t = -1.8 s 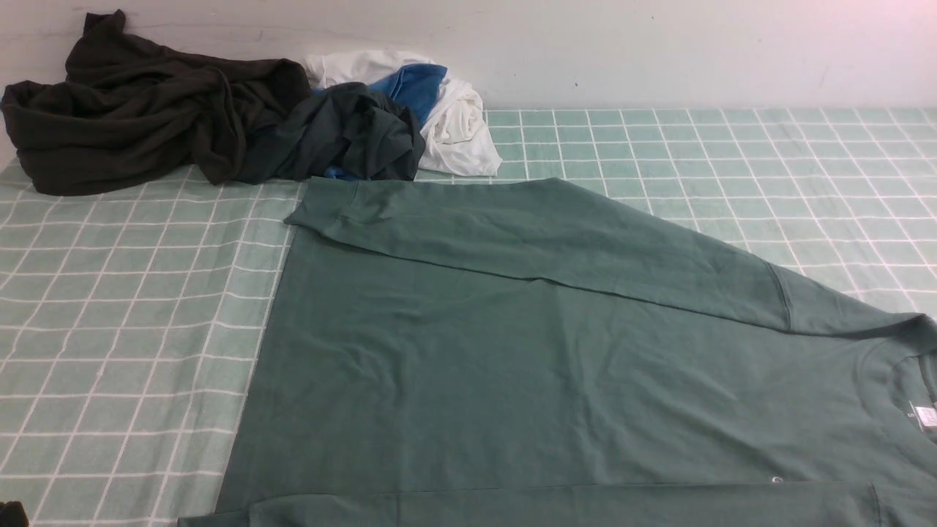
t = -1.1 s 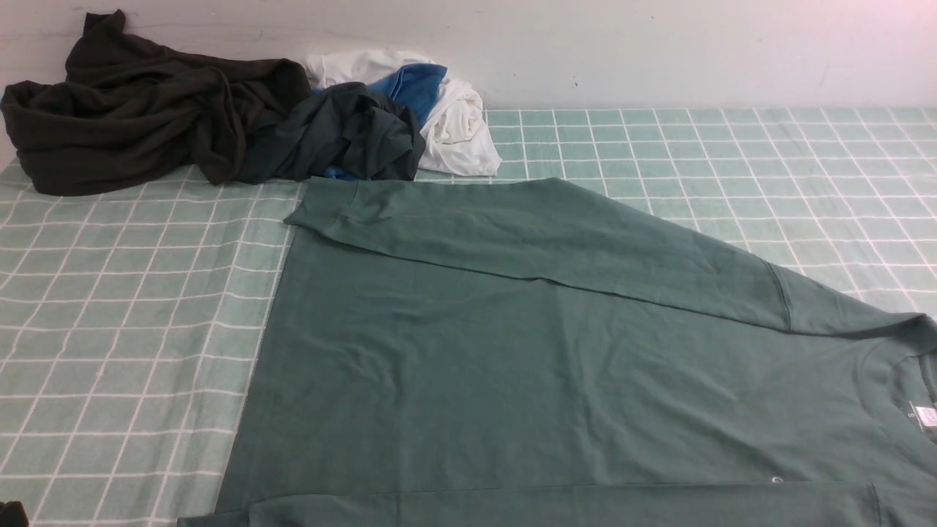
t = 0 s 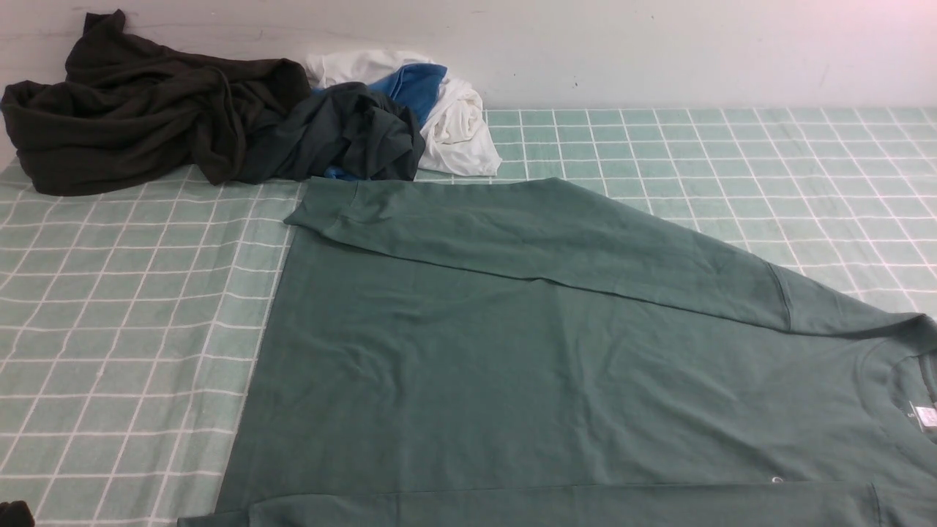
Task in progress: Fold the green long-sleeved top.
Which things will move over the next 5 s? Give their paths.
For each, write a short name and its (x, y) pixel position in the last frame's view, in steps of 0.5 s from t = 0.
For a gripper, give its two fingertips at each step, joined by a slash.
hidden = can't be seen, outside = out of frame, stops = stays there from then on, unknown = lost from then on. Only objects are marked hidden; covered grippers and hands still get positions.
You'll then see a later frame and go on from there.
robot's left gripper: (27, 521)/(27, 521) (98, 506)/(98, 506) (69, 465)/(69, 465) (77, 417)/(77, 417) (236, 485)/(264, 519) (261, 510)/outside (311, 410)/(312, 411) (366, 273)/(369, 277) (301, 209)/(345, 229) (281, 220)/(324, 222) (310, 217)/(321, 217)
robot's right gripper: outside outside outside outside outside (790, 480)/(790, 480) (788, 444)/(788, 444) (847, 408)/(847, 408) (834, 381)/(834, 381) (778, 370)/(778, 370) (776, 372)/(776, 372)

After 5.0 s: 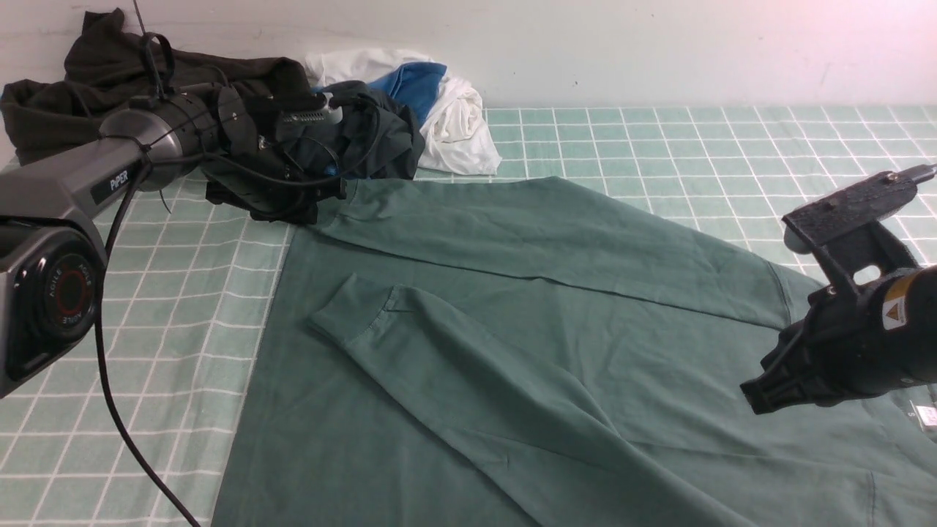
green long-sleeved top: (552, 376) (552, 376) (556, 386) (556, 396) (556, 398) (556, 398) (556, 398) (552, 401) (544, 405) (542, 406) (546, 380)
robot's left gripper: (310, 217)/(321, 217) (327, 202)/(329, 203) (292, 197)/(294, 197) (238, 480)/(250, 486) outside outside outside outside outside outside (195, 451)/(196, 454)
robot's right gripper: (776, 372)/(776, 372) (776, 373)/(776, 373) (812, 362)/(812, 362) (831, 371)/(831, 371) (805, 519)/(822, 494) (801, 526)/(821, 497) (801, 526)/(821, 497) outside/(809, 502) outside outside (818, 381)/(818, 378)

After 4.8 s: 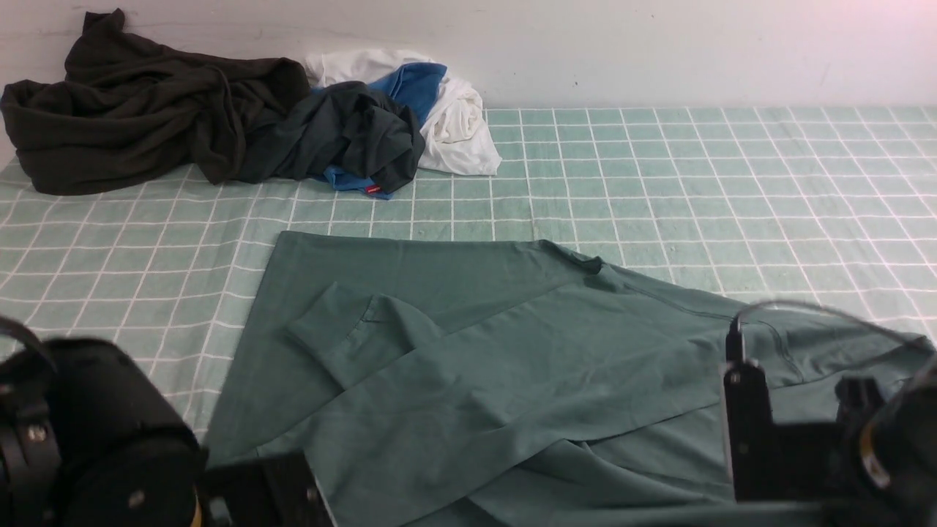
green long-sleeved top: (542, 405) (553, 343) (555, 327) (556, 318) (556, 318) (556, 318) (582, 305) (504, 289) (467, 301) (448, 320) (444, 324)
robot's left gripper: outside (228, 241)/(229, 243) (297, 197)/(302, 202) (270, 170)/(311, 193) (329, 273)/(329, 273) (299, 329)/(299, 329) (242, 191)/(242, 191) (104, 225)/(104, 225) outside outside outside
robot's right gripper: (841, 526)/(841, 523) (766, 245)/(766, 243) (709, 231)/(716, 222) (743, 219)/(781, 202) (877, 307)/(926, 303) (890, 373)/outside outside (582, 76)/(588, 73) (303, 263)/(317, 252) (327, 358)/(365, 330) (382, 293)/(418, 265)

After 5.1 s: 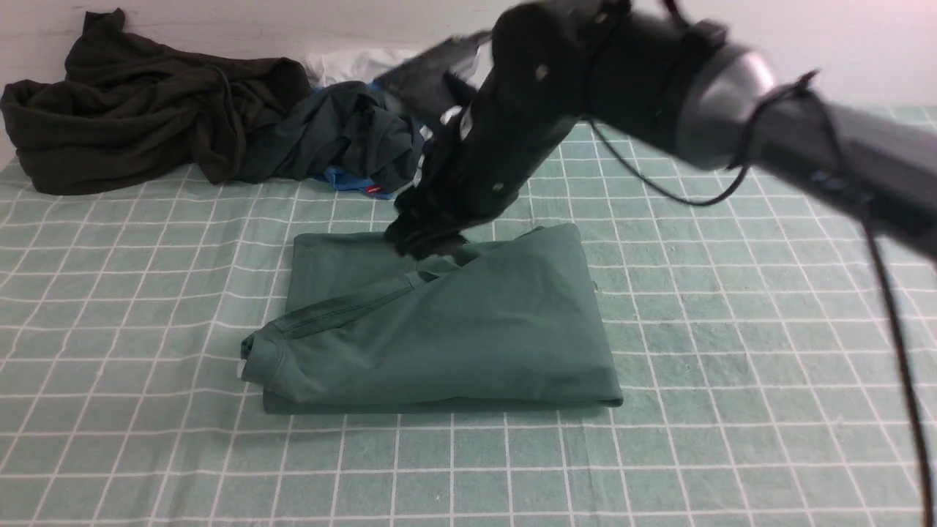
robot's left gripper: outside outside outside outside outside outside outside outside outside outside (30, 522)/(30, 522)
robot's right gripper: (406, 253)/(439, 229) (564, 166)/(565, 165) (776, 278)/(776, 277) (803, 302)/(803, 302) outside outside outside outside stops

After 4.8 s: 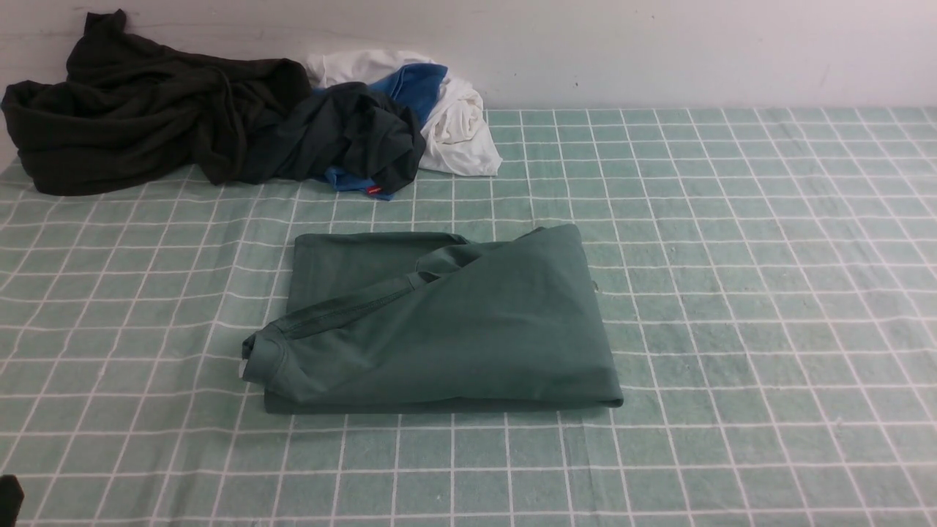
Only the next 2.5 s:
robot's left gripper: (17, 490)/(17, 490) (30, 523)/(30, 523) stops

